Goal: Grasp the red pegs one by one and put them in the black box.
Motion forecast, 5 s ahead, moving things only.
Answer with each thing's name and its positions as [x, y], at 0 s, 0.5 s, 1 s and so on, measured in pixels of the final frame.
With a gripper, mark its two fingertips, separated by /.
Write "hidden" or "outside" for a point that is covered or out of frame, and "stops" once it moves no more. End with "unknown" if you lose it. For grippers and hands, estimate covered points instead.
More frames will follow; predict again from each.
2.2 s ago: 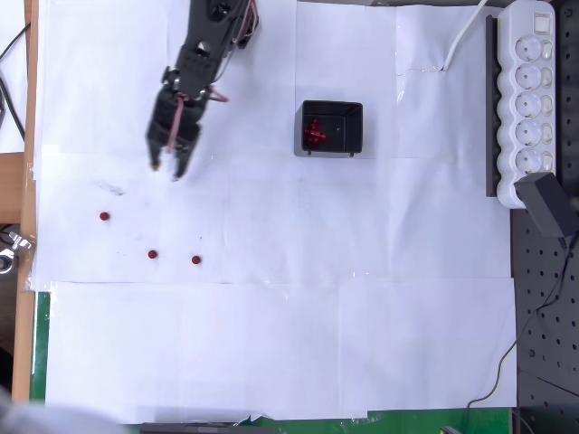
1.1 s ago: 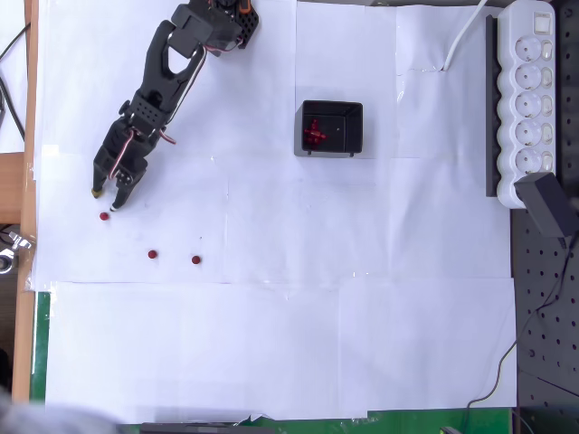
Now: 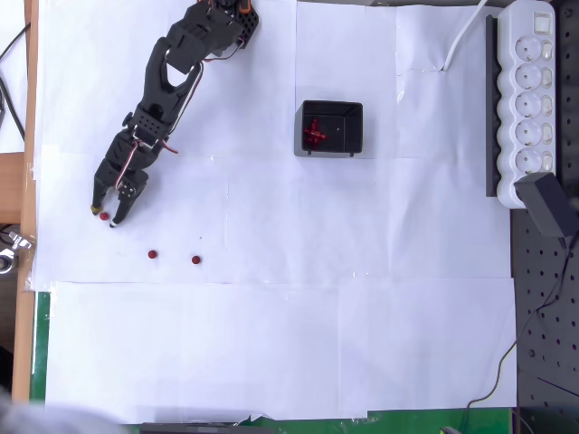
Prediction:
red peg: [104, 216] [100, 214] [130, 193] [295, 138] [324, 138] hidden [322, 128] stops
black robot gripper: [95, 211]/[112, 225] [95, 211]/[105, 219] [125, 191]/[136, 196] [290, 138]/[301, 138] [318, 137]/[330, 137] [319, 131]/[341, 131] [266, 164]/[290, 168] [208, 201]/[229, 208] [193, 225]/[213, 232] [192, 241]/[212, 247] [188, 253]/[208, 259]

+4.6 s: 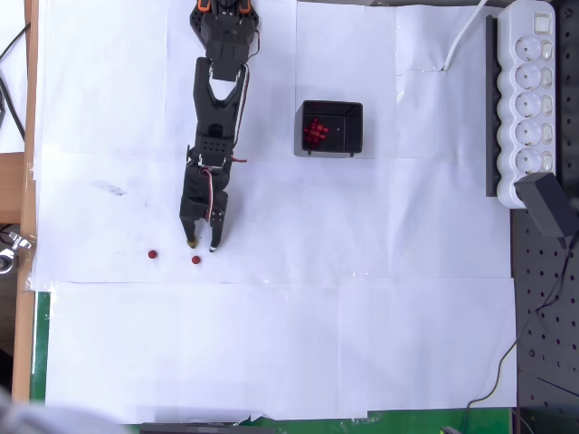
red peg: [195, 259] [195, 259] [195, 259] [203, 240] [216, 207] [309, 142] [331, 129] hidden [318, 124] stops
black robot gripper: [192, 244]/[213, 250] [188, 254]/[207, 259] [186, 256]/[206, 262] [195, 237]/[212, 242] [210, 205]/[222, 208] [303, 140]/[316, 142] [324, 128]/[338, 128] [307, 134]/[332, 137] [242, 174]/[270, 179] [155, 212]/[180, 222] [143, 235]/[169, 246]

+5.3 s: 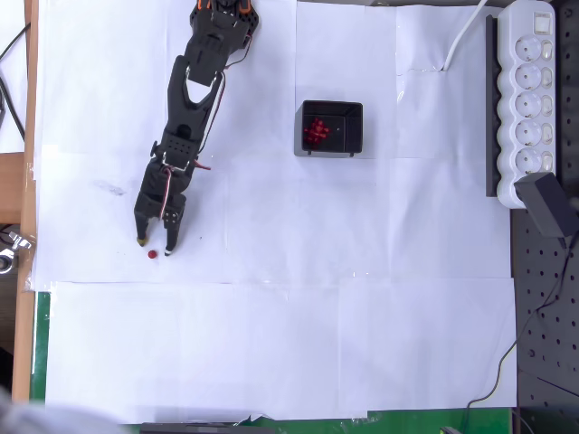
red peg: [152, 254] [152, 254] [150, 254] [150, 248] [209, 201] [326, 136] hidden [323, 119] stops
black robot gripper: [141, 242]/[167, 253] [140, 248]/[166, 259] [139, 250]/[160, 258] [142, 245]/[156, 251] [204, 199]/[216, 202] [319, 136]/[332, 136] [324, 128]/[347, 126] [271, 140]/[297, 142] [223, 111]/[235, 113] [218, 102]/[228, 104] [218, 101]/[228, 103]

